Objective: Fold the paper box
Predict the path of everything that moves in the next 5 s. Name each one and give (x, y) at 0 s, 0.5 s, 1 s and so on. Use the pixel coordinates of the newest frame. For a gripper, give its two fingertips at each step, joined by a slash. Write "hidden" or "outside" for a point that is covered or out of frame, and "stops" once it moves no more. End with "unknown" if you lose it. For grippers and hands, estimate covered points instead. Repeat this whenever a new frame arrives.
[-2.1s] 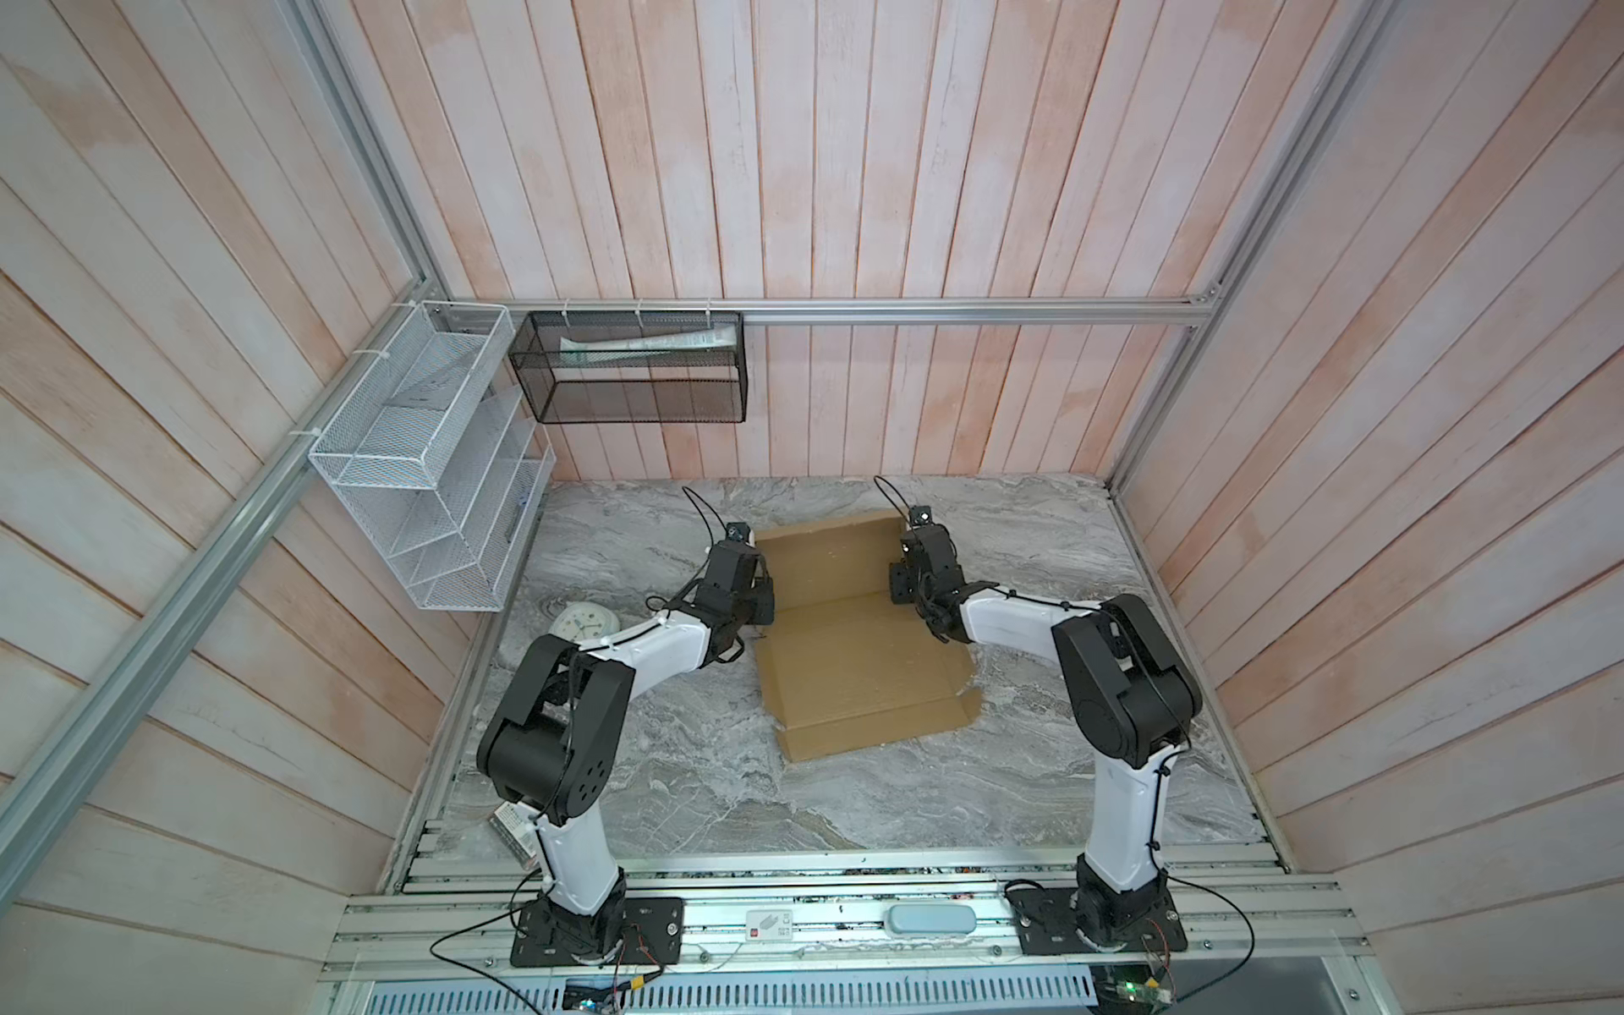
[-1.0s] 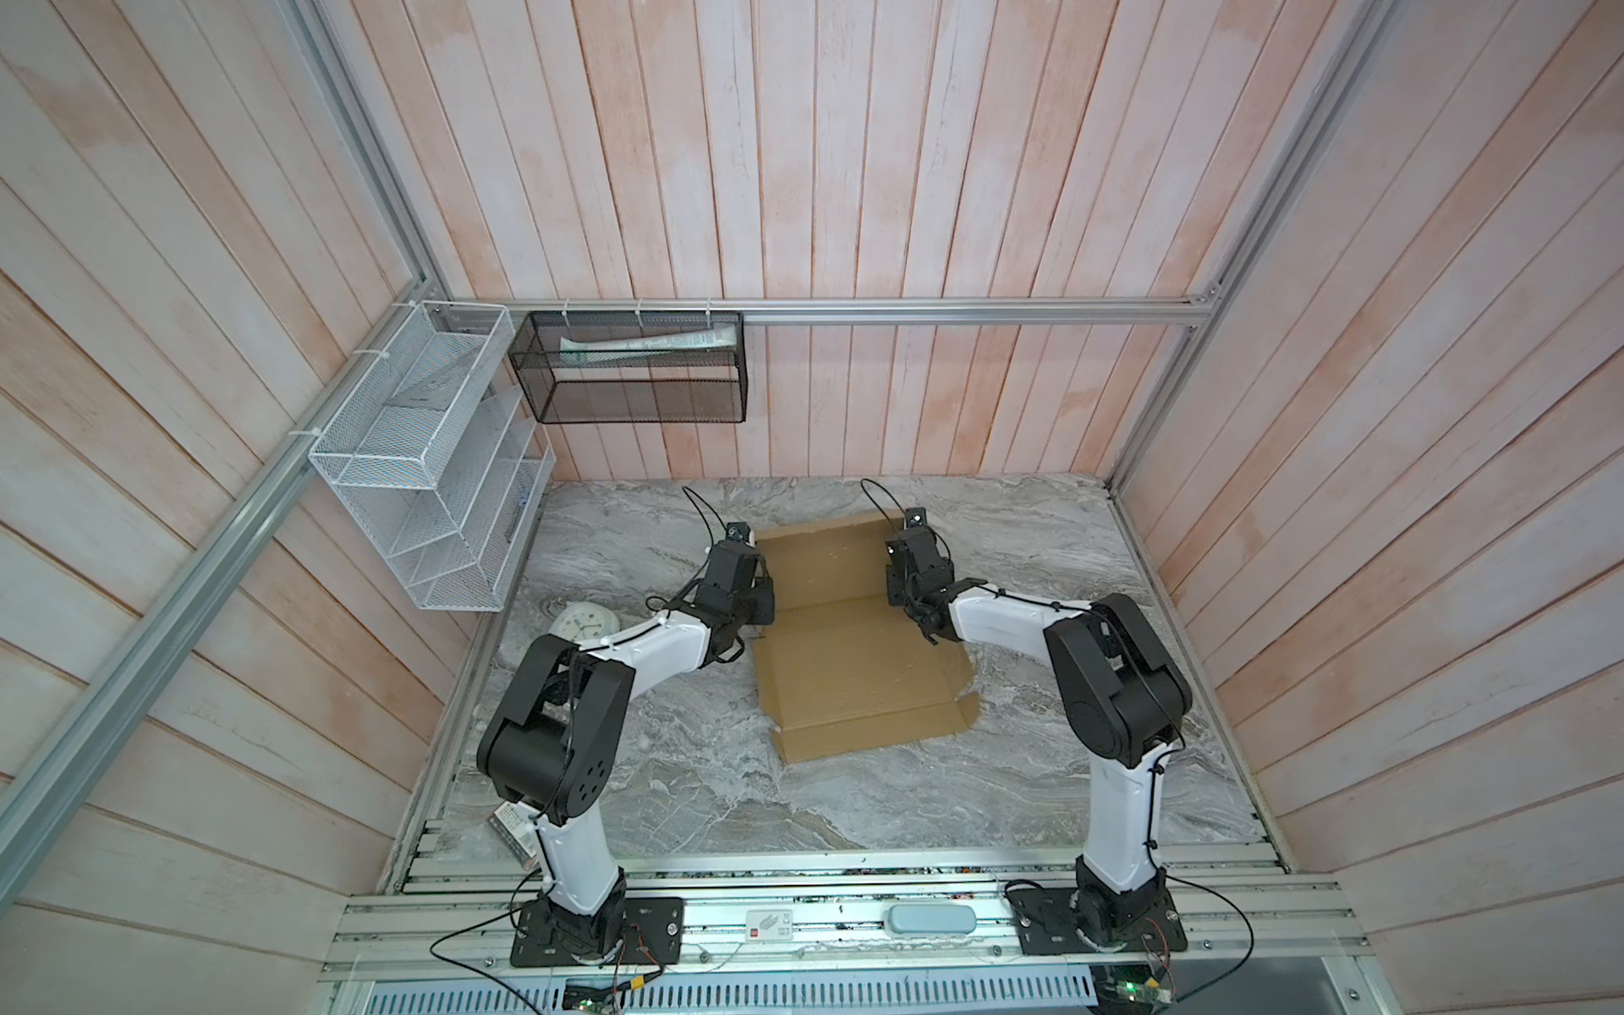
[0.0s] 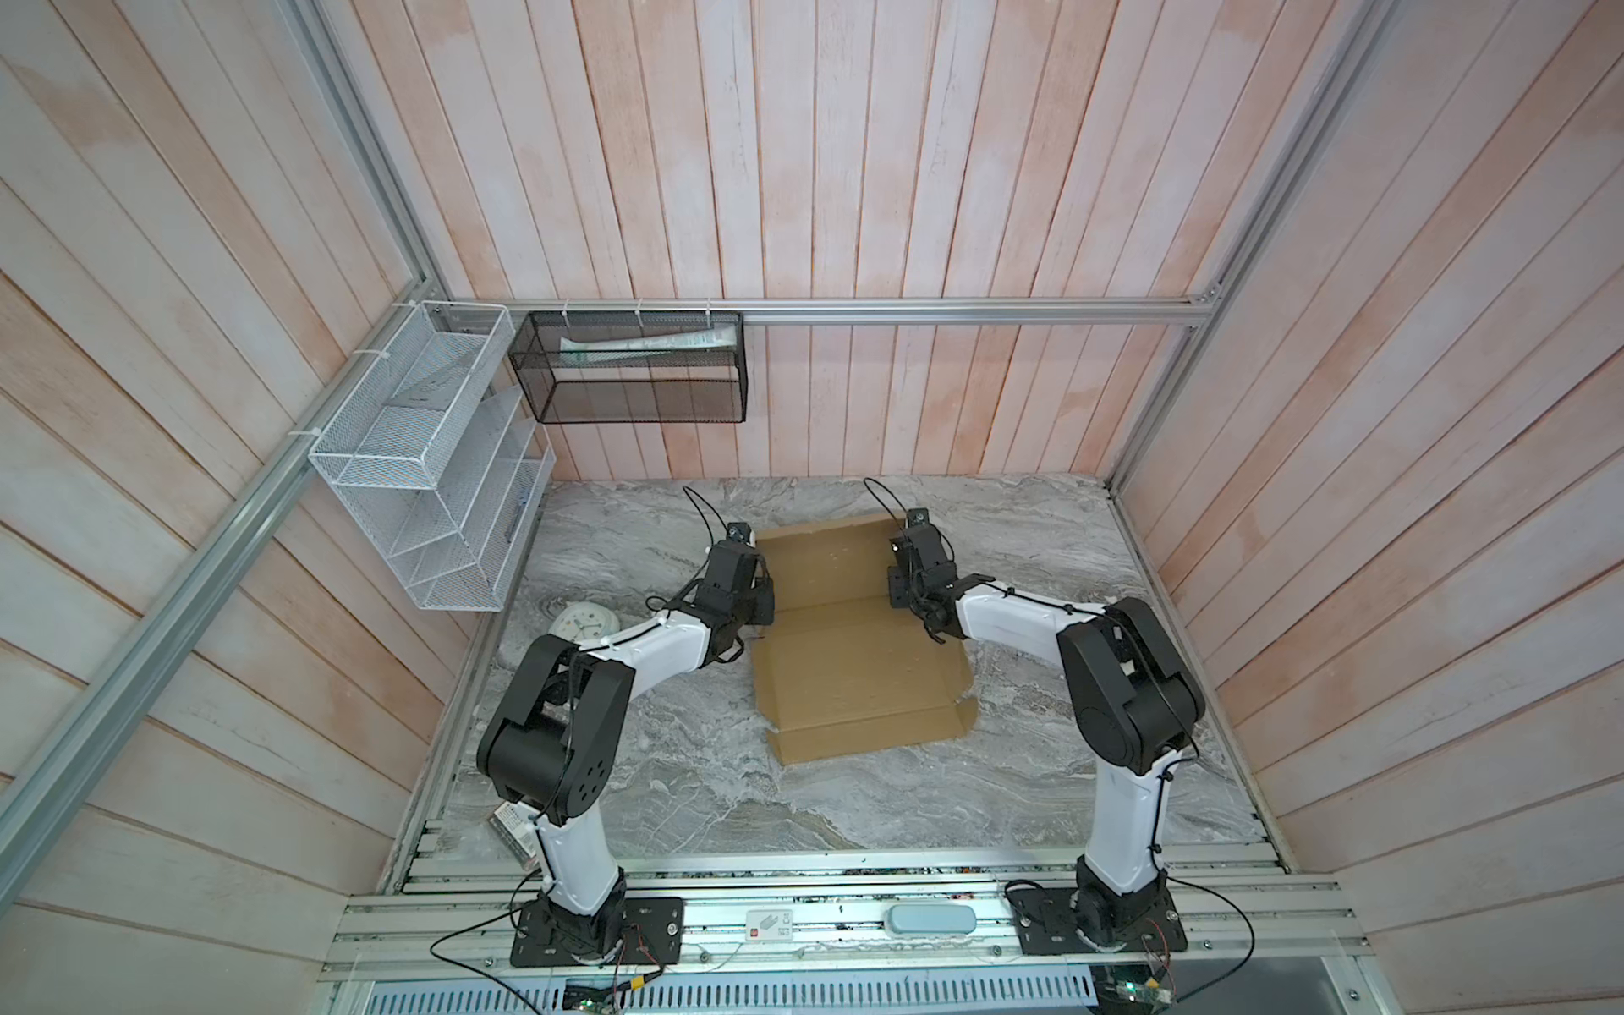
robot's right gripper: (908, 573)/(920, 572) (913, 567)/(926, 567) (914, 561)/(928, 561) (922, 557)/(927, 558) (921, 559)/(931, 560) (915, 560)/(932, 561) (924, 552)/(936, 553) (928, 550)/(934, 550) (924, 547)/(940, 548) (928, 553)/(953, 555) (909, 554)/(933, 554)

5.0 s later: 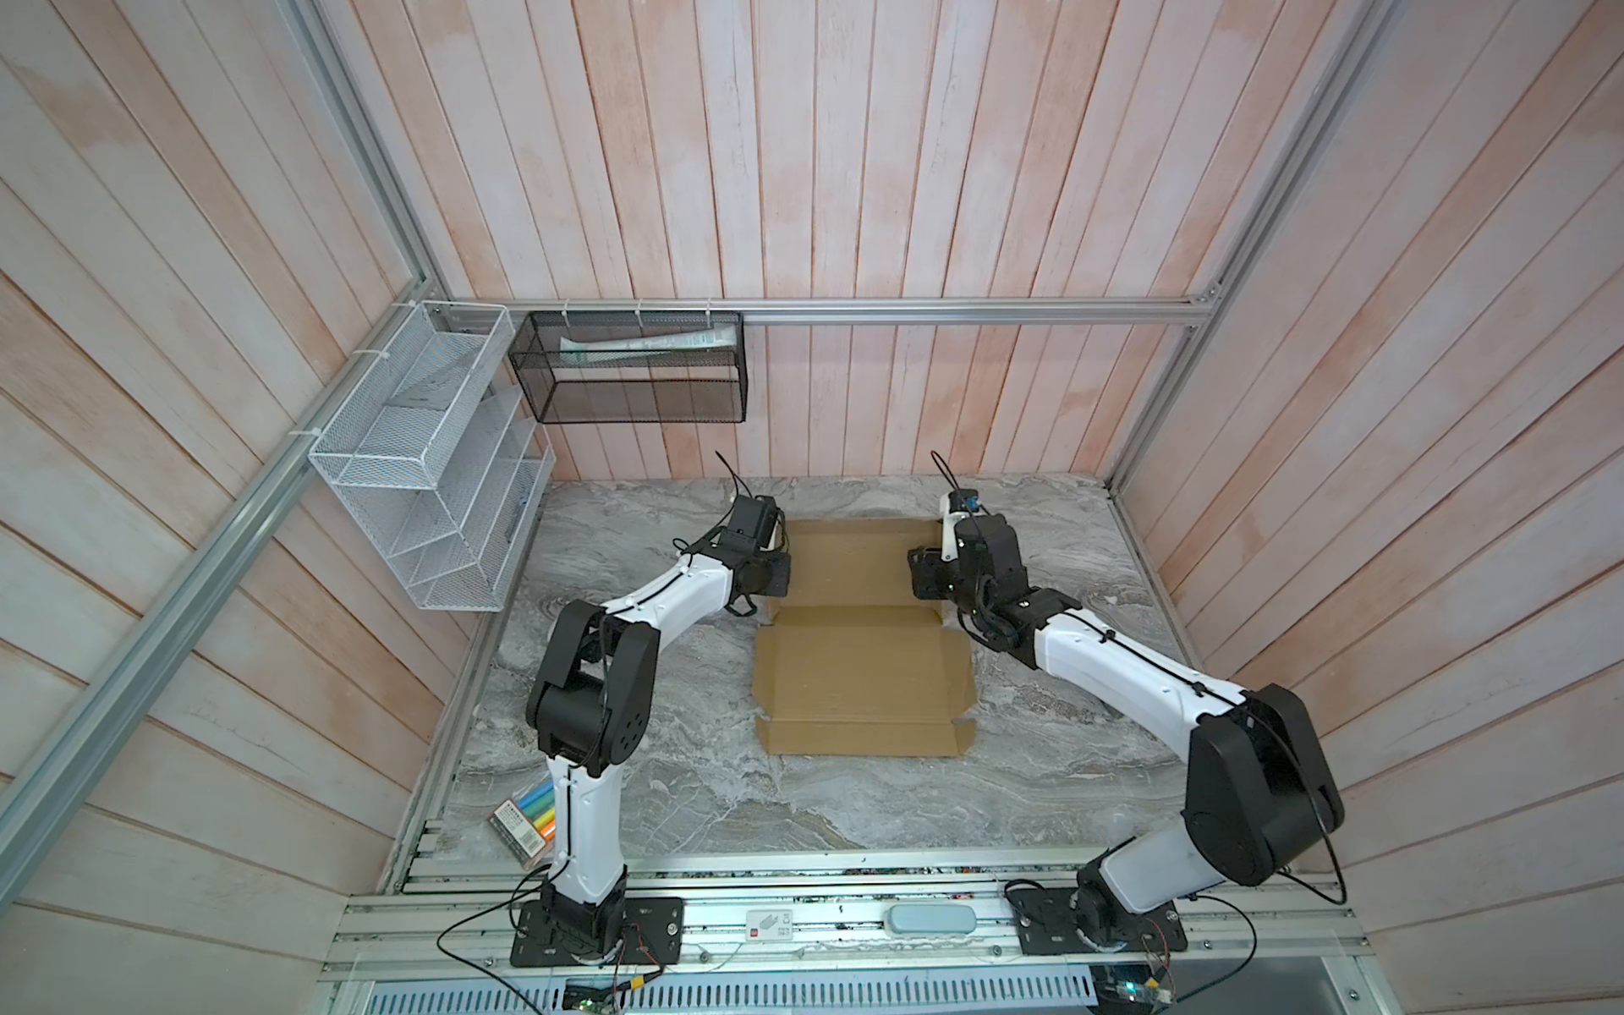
brown cardboard box: (863, 642) (865, 639) (868, 622) (852, 613) stops
robot's left gripper: (771, 576)/(772, 576) (767, 577)/(768, 577) (761, 585)/(762, 585) (750, 610)/(762, 611) (738, 604)/(757, 604) (728, 561)/(749, 559) (703, 568)/(725, 562) (695, 637)/(718, 630) (679, 696)/(696, 685) (723, 734)/(741, 724) (749, 734)/(768, 724)
robot's right gripper: (909, 554)/(933, 554) (837, 558)/(857, 555) (821, 554)/(841, 553) (818, 548)/(838, 547) (820, 553)/(840, 552) (843, 541)/(864, 540) (900, 503)/(927, 501) (931, 536)/(959, 535) (931, 528)/(959, 526) (939, 518)/(966, 515) (945, 536)/(969, 532)

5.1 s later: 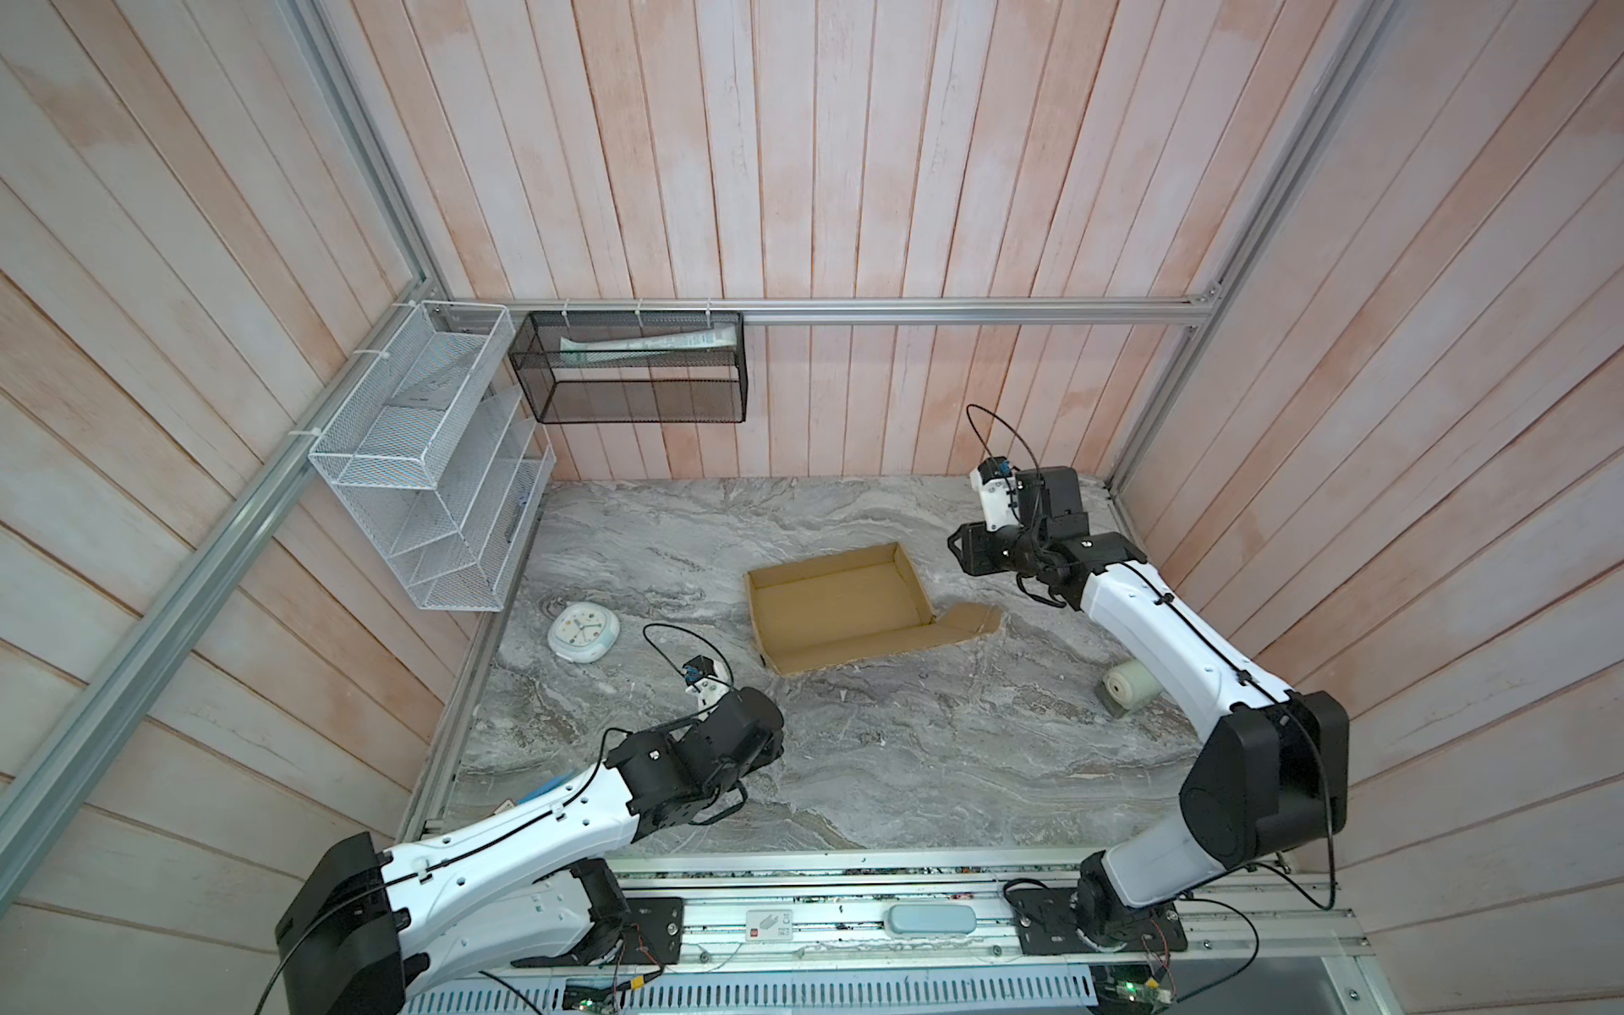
robot's left gripper: (753, 731)/(771, 721) (773, 712)/(791, 703) (775, 689)/(792, 679) (768, 664)/(785, 654) (755, 634)/(771, 624) (757, 604)/(773, 594) (760, 576)/(775, 568) (778, 549)/(791, 542) (778, 540)/(791, 532) (757, 577)/(773, 568) (718, 589)/(741, 580)
robot's right gripper: (949, 543)/(973, 539) (951, 578)/(972, 576) (944, 592)/(963, 590) (938, 604)/(955, 601) (913, 623)/(928, 619) (882, 639)/(895, 634) (848, 641)/(860, 635) (813, 644)/(824, 639) (831, 614)/(843, 610) (884, 605)/(899, 603) (905, 593)/(918, 592)

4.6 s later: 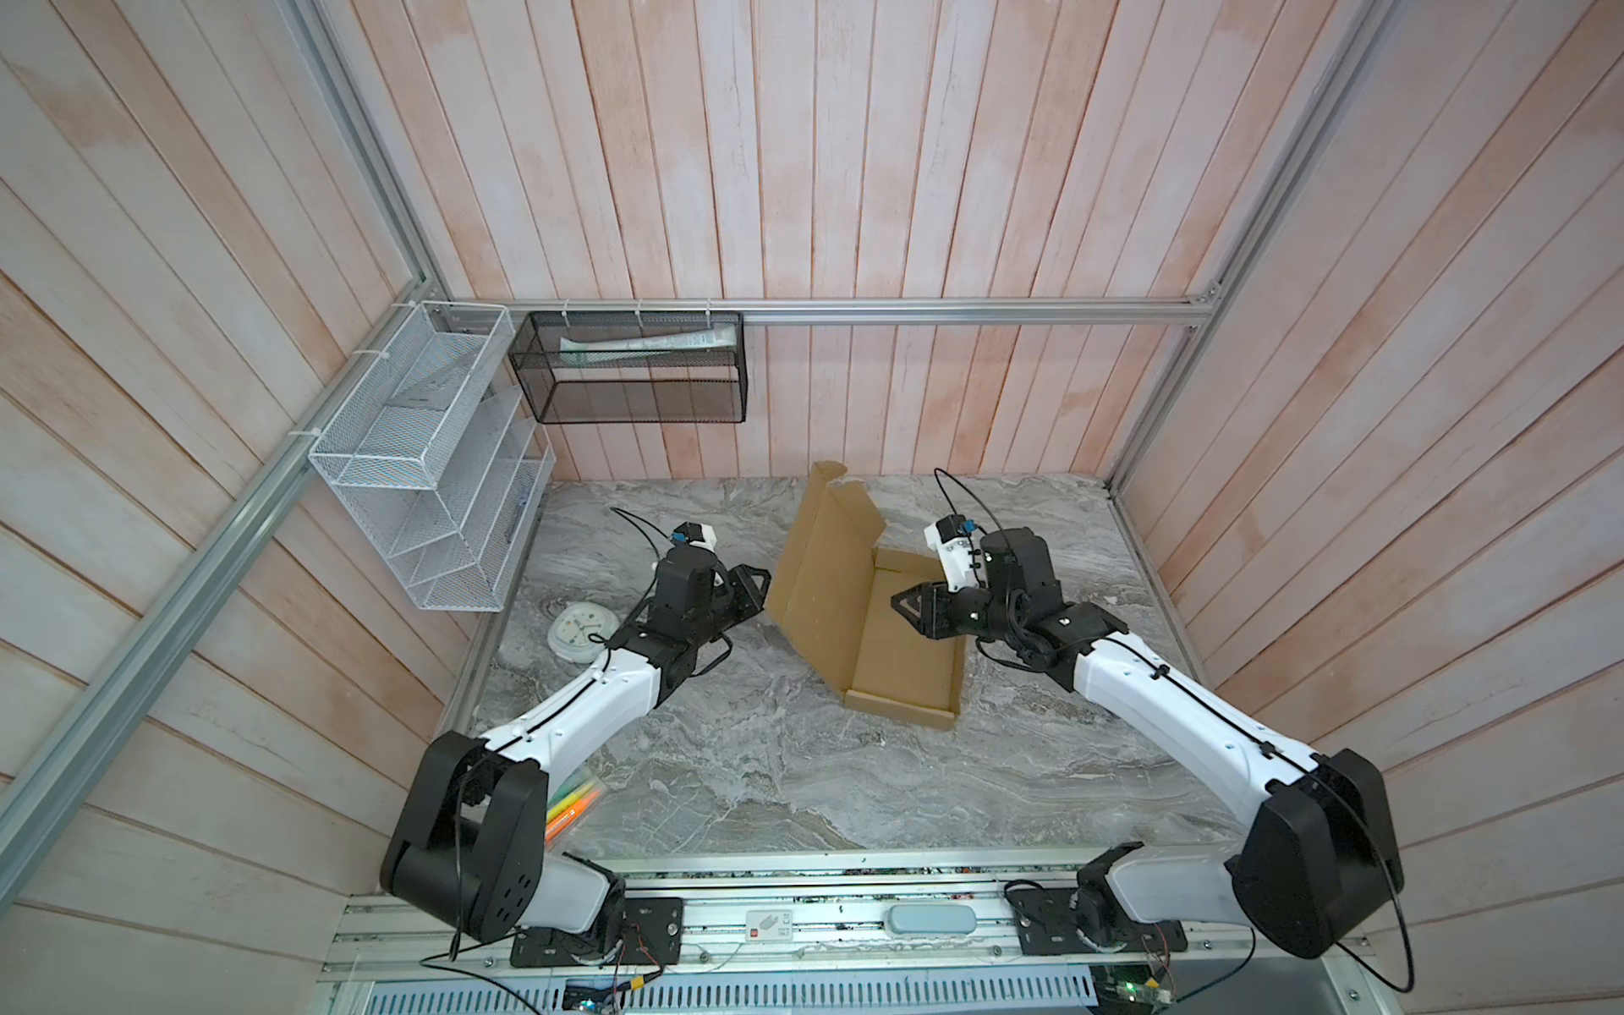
brown cardboard box: (863, 604) (860, 604) (860, 604) (860, 604) (860, 604) (860, 604) (860, 604) (858, 605) (843, 596) (830, 586) (838, 605)
robot's left gripper: (750, 584)/(768, 575) (712, 589)/(737, 580) (729, 540)/(754, 537) (762, 533)/(783, 531) (786, 527)/(805, 528) (795, 541)/(813, 543) (794, 543)/(804, 545) (799, 538)/(802, 539) (799, 515)/(800, 515) (797, 506)/(797, 506) (813, 519)/(814, 519)
robot's right gripper: (892, 601)/(906, 599) (906, 592)/(920, 591) (913, 592)/(927, 590) (920, 600)/(934, 599) (924, 602)/(937, 601) (928, 605)/(942, 604) (929, 601)/(942, 600) (938, 592)/(952, 591) (942, 579)/(963, 577) (940, 562)/(962, 558) (930, 545)/(952, 535)

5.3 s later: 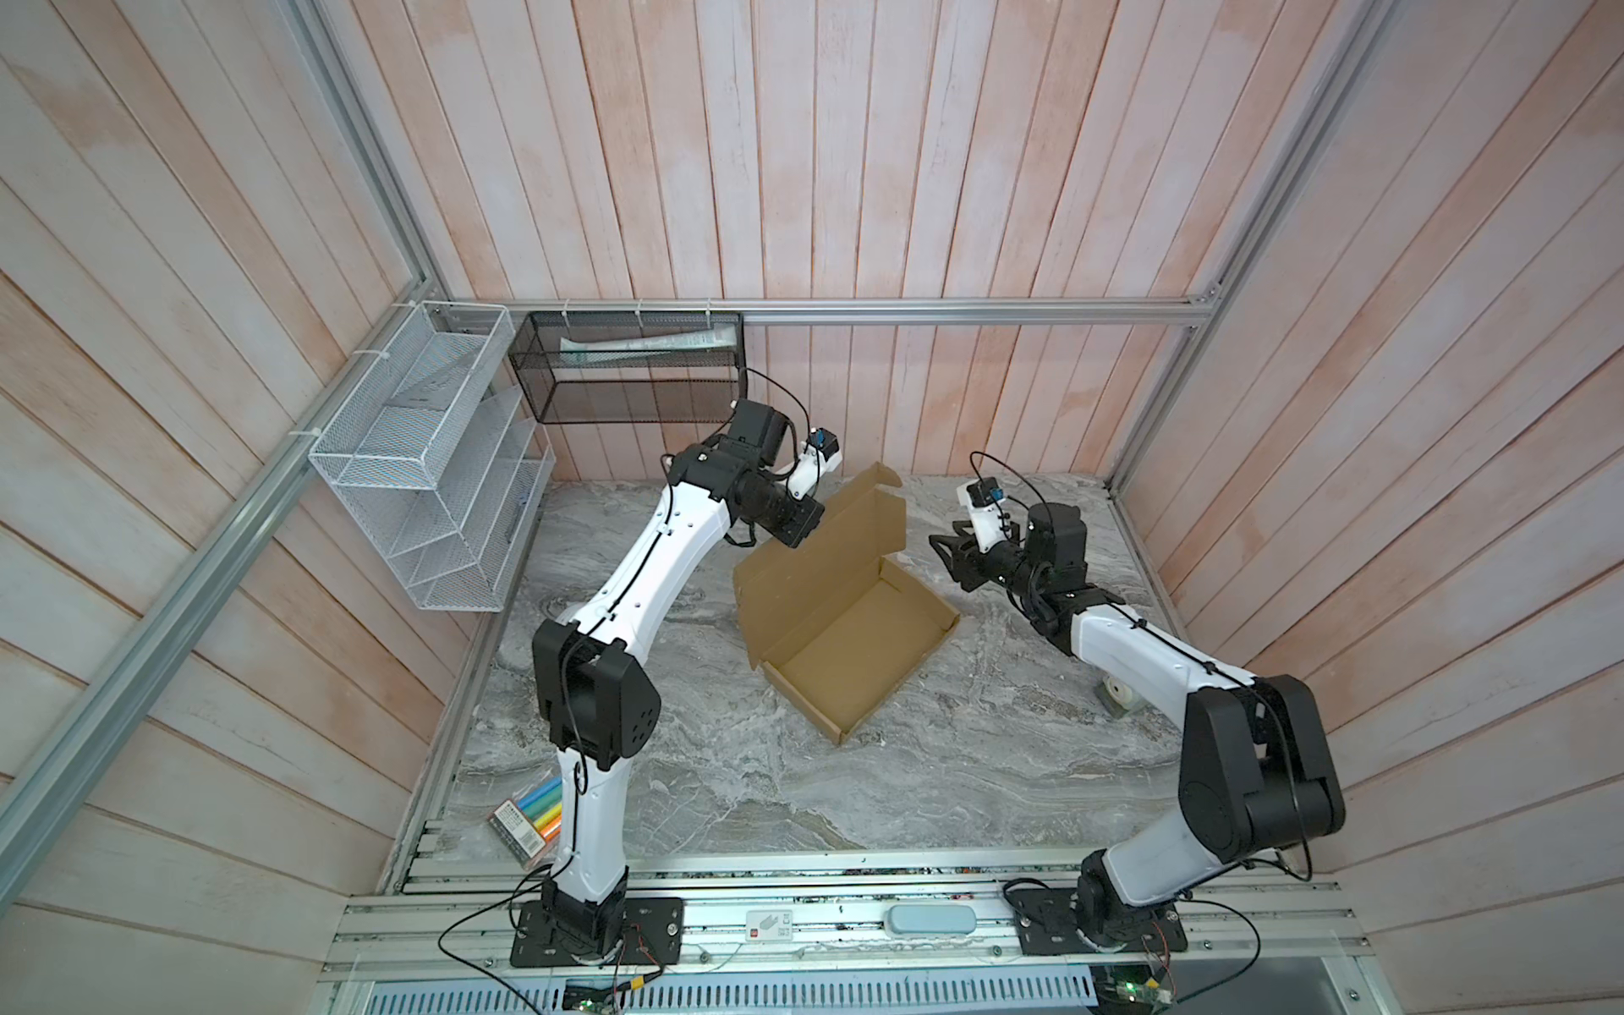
robot's left gripper: (816, 524)/(816, 524) (832, 540)/(832, 541) (836, 544)/(836, 544) (837, 543)/(838, 543) (838, 544)/(838, 544) (838, 544)/(838, 544) (838, 545)/(838, 545) (827, 539)/(835, 546) (786, 509)/(806, 522) (689, 521)/(715, 525) (702, 585)/(724, 587)
robot's right gripper: (930, 538)/(951, 526) (920, 536)/(938, 523) (918, 529)/(936, 516) (915, 530)/(931, 517) (902, 529)/(914, 518) (900, 538)/(908, 530) (905, 539)/(907, 537) (906, 539)/(907, 538) (910, 538)/(911, 538) (927, 541)/(928, 540) (941, 538)/(942, 538)

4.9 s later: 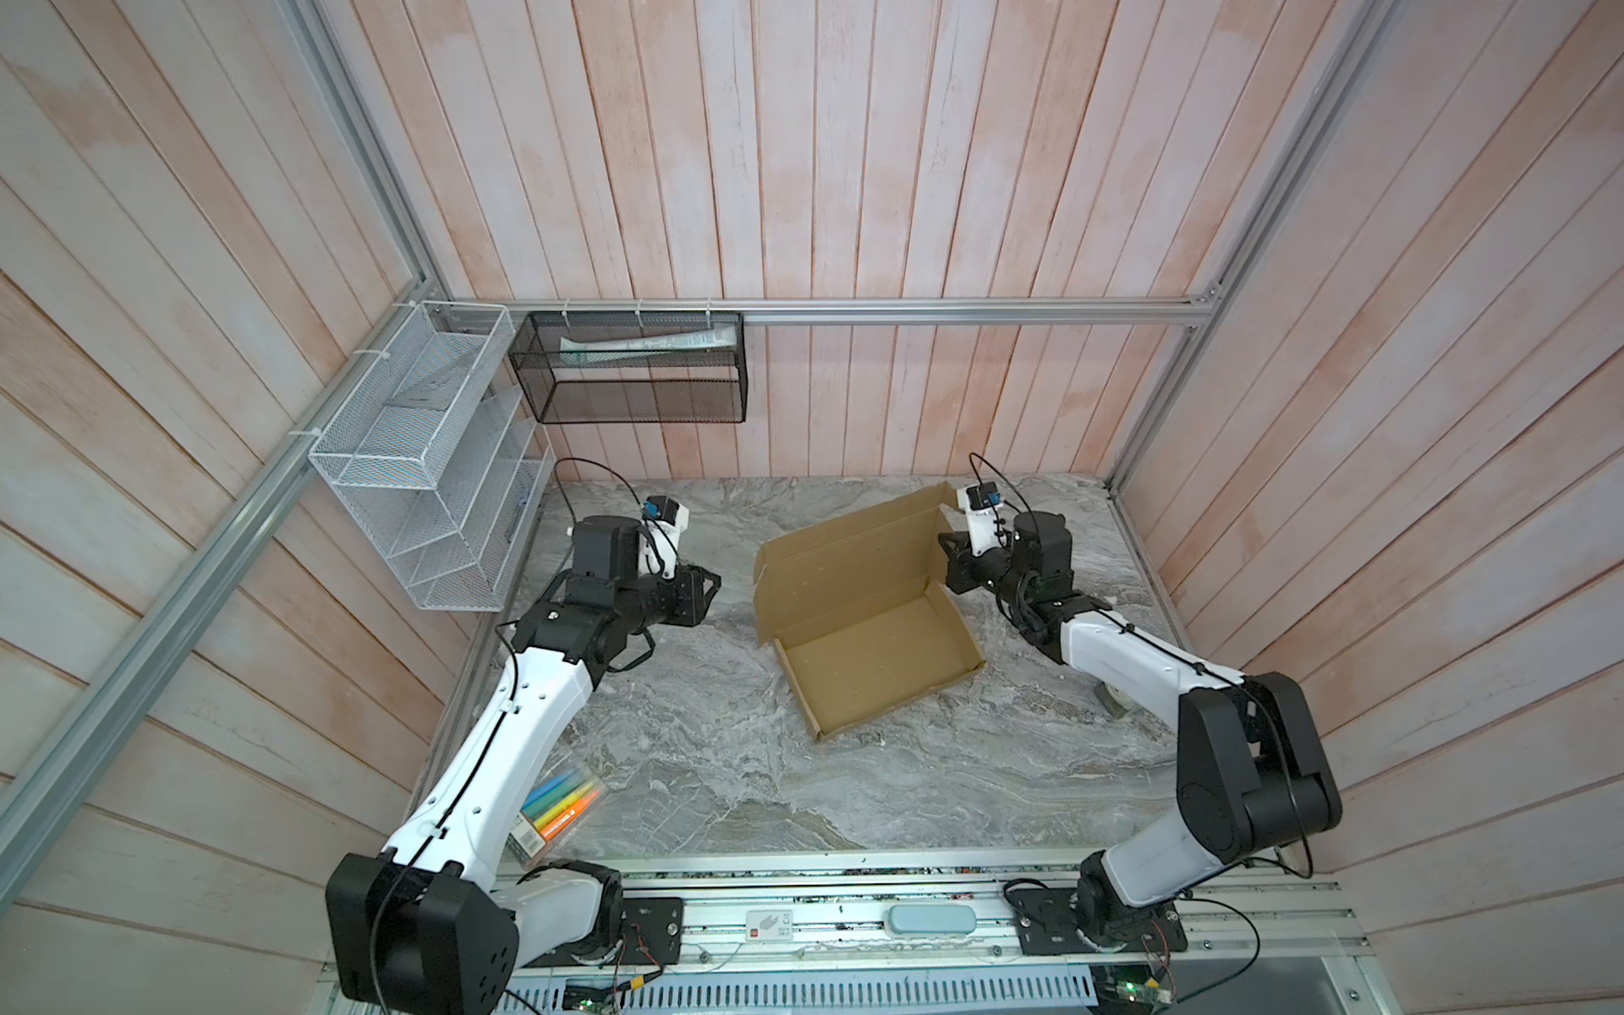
robot's left gripper: (697, 580)/(720, 582) (729, 605)/(749, 608) (743, 601)/(763, 604) (764, 598)/(773, 599) (765, 594)/(767, 594) (763, 587)/(763, 587) (767, 583)/(767, 583) (764, 608)/(764, 608) stops
robot's right gripper: (940, 537)/(941, 536) (944, 545)/(945, 545) (945, 548)/(946, 547) (941, 554)/(942, 554) (942, 557)/(942, 556) (940, 562)/(941, 562) (943, 575)/(944, 575) (940, 601)/(941, 601) (935, 604)/(943, 603) (930, 607)/(949, 604) (926, 607)/(956, 602)

